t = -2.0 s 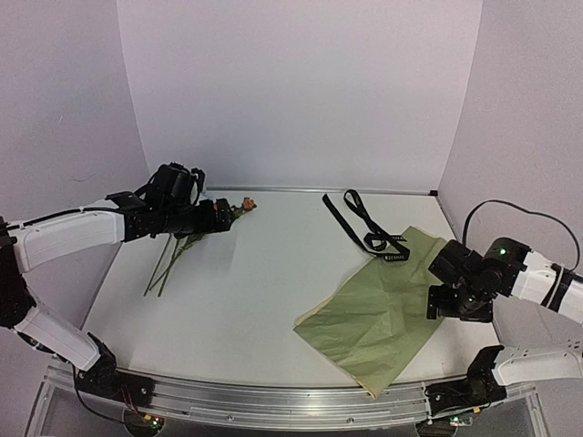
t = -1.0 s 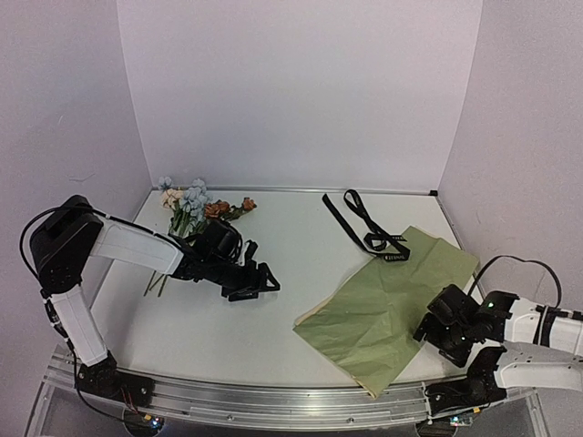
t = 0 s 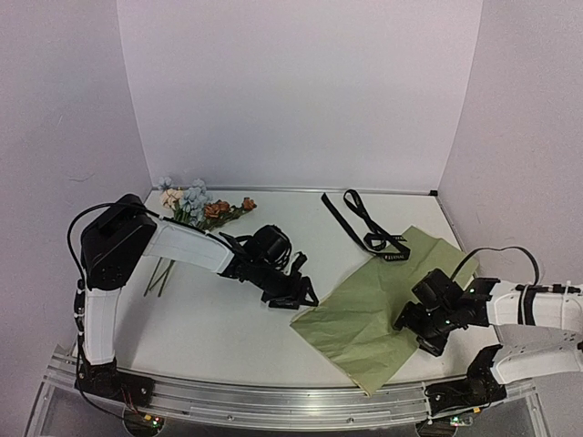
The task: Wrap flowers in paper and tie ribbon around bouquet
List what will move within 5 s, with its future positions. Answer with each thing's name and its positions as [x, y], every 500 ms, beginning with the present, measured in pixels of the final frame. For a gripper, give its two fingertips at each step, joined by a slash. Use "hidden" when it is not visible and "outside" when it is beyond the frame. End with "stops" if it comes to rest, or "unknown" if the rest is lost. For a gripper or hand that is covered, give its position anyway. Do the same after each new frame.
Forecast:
green and tan wrapping paper: [381, 307] [375, 306] [364, 309] [359, 316] [349, 316] [339, 316] [316, 307] [298, 299] [293, 310] [288, 320] [282, 323]
black ribbon: [369, 229] [366, 231] [363, 232] [360, 234] [355, 235] [350, 234] [344, 231] [337, 224] [328, 226] [323, 231] [323, 231]
left gripper: [299, 308]/[317, 304] [305, 317]/[309, 314] [290, 321]/[294, 318] [279, 322]/[283, 318] [270, 320]/[273, 317] [261, 316]/[266, 313] [240, 296]/[244, 292] [226, 284]/[230, 280] [222, 298]/[225, 294] [216, 309]/[219, 305] [209, 310]/[213, 306]
right gripper: [395, 328]/[422, 347] [393, 317]/[422, 335] [385, 281]/[420, 291] [339, 245]/[371, 245] [335, 241]/[363, 241] [343, 245]/[364, 243] [360, 253]/[377, 247] [367, 248]/[387, 243] [330, 244]/[352, 246] [304, 245]/[323, 249] [306, 245]/[323, 249]

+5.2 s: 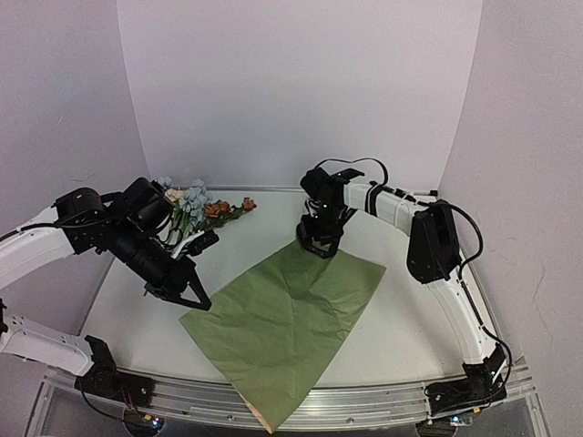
green and tan wrapping paper: [280, 324] [273, 312] [267, 300] [258, 289] [272, 280] [298, 285] [311, 290] [316, 292] [321, 293] stops
black ribbon: [322, 231] [337, 229] [351, 227] [383, 236] [400, 246] [403, 249] [406, 249] [411, 250] stops
left gripper: [207, 310]/[210, 306] [198, 304]/[202, 299] [190, 298]/[193, 293] [182, 289]/[185, 285] [204, 285]/[207, 282] [231, 293]/[235, 289] [243, 297]/[247, 293] [249, 298]/[252, 293] [252, 300]/[256, 295] [247, 306]/[253, 300] [243, 311]/[253, 303]
right gripper: [307, 246]/[323, 249] [346, 242]/[358, 244] [385, 238]/[393, 239] [432, 249]/[439, 250] [431, 246]/[454, 252] [343, 248]/[374, 254] [290, 278]/[322, 284] [267, 319]/[298, 327] [251, 347]/[280, 356] [257, 338]/[274, 345] [267, 326]/[278, 332]

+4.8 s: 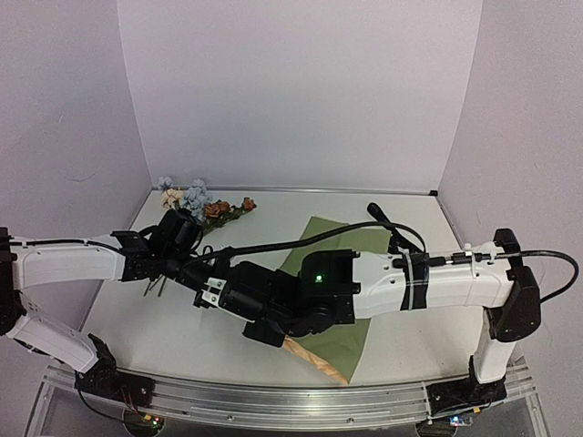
green and tan wrapping paper: [324, 291] [324, 290] [323, 288] [311, 284] [294, 277] [292, 275] [295, 270] [289, 250] [294, 258] [303, 263] [302, 271]
left gripper: [244, 310]/[252, 302] [241, 312]/[253, 303] [237, 315]/[255, 304] [227, 324]/[244, 304] [213, 337]/[227, 304] [213, 335]/[225, 305] [218, 297]/[224, 288] [210, 226]/[215, 219] [202, 263]/[207, 253] [201, 285]/[205, 276] [195, 292]/[199, 285]
right gripper: [260, 333]/[271, 340] [275, 317]/[285, 322] [291, 301]/[299, 305] [292, 276]/[299, 279] [280, 248]/[287, 251] [279, 246]/[285, 249] [313, 261]/[319, 264] [342, 283]/[348, 287] [357, 317]/[363, 321] [366, 333]/[372, 336] [373, 333]/[389, 333]

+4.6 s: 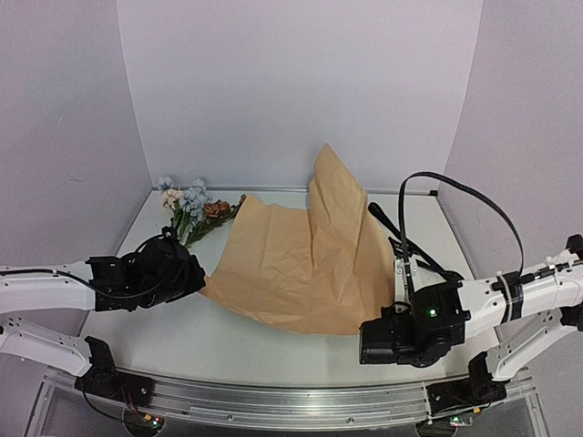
green and tan wrapping paper: [305, 264] [301, 274] [297, 284] [294, 281] [298, 280] [323, 284] [323, 265] [314, 263] [305, 269] [302, 277] [302, 278]
left gripper: [201, 288]/[205, 280] [193, 294]/[197, 287] [185, 301]/[190, 295] [188, 285]/[193, 280] [191, 279]/[196, 273] [214, 256]/[220, 248] [206, 245]/[212, 239] [189, 247]/[206, 239] [174, 249]/[206, 238] [145, 241]/[184, 227] [152, 241]/[191, 234]
right gripper: [367, 335]/[373, 338] [376, 332]/[395, 331] [384, 329]/[417, 324] [365, 326]/[396, 329] [364, 311]/[390, 321] [387, 310]/[394, 315] [374, 317]/[380, 321] [366, 321]/[382, 326] [364, 322]/[394, 328] [364, 306]/[401, 308] [366, 285]/[401, 288]

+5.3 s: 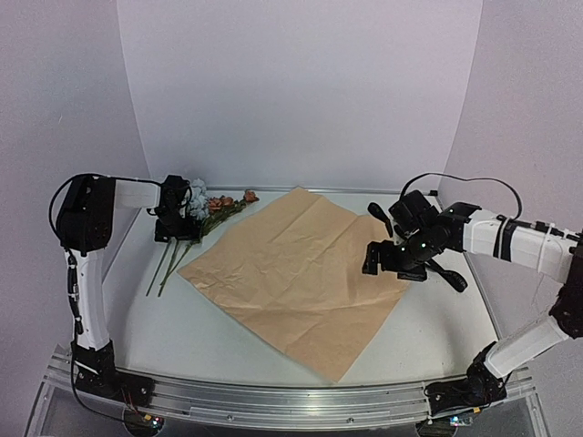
green and tan wrapping paper: [302, 278] [302, 278] [302, 278] [302, 277] [300, 276] [291, 275] [276, 275] stops
bunch of artificial flowers: [193, 218] [196, 217] [195, 215] [191, 205] [188, 191] [211, 181] [269, 192] [280, 210] [288, 222] stops
left gripper: [159, 241]/[198, 239] [176, 237]/[194, 236] [182, 235]/[191, 234] [180, 225]/[187, 225] [177, 211]/[185, 211] [201, 204]/[209, 203] [260, 215]/[268, 213] [272, 232]/[281, 229] [274, 242]/[290, 238] [260, 244]/[289, 234] [242, 243]/[269, 233]
right gripper: [367, 273]/[401, 278] [377, 263]/[409, 270] [392, 256]/[421, 265] [397, 258]/[424, 267] [396, 257]/[418, 266] [390, 259]/[406, 267] [374, 265]/[388, 271] [373, 269]/[389, 276] [372, 269]/[391, 278] [372, 266]/[398, 276] [352, 294]/[374, 303]

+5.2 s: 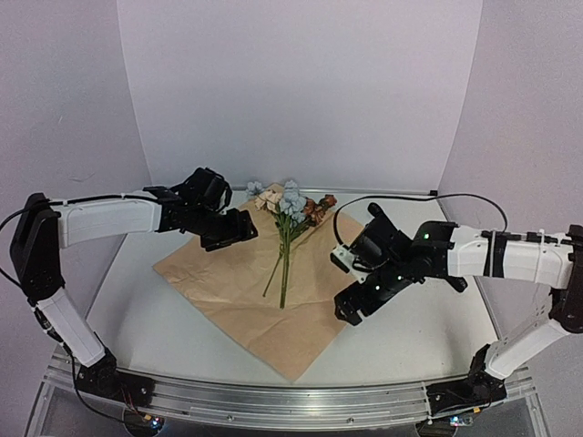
bunch of artificial flowers: [289, 224] [289, 224] [289, 224] [289, 226] [289, 232] [289, 238] [289, 241] hidden hidden [291, 235] [291, 235]
left gripper: [232, 243]/[256, 233] [208, 241]/[226, 230] [198, 238]/[214, 225] [193, 237]/[210, 224] [190, 236]/[206, 222] [187, 235]/[203, 221] [187, 244]/[200, 232] [188, 266]/[199, 257] [197, 285]/[204, 279] [214, 300]/[221, 295] [216, 314]/[222, 309]
right gripper: [338, 314]/[355, 323] [313, 347]/[325, 363] [291, 359]/[300, 371] [279, 368]/[292, 372] [282, 356]/[293, 358] [284, 344]/[294, 345] [280, 322]/[289, 323] [267, 289]/[275, 290] [259, 268]/[267, 270] stops

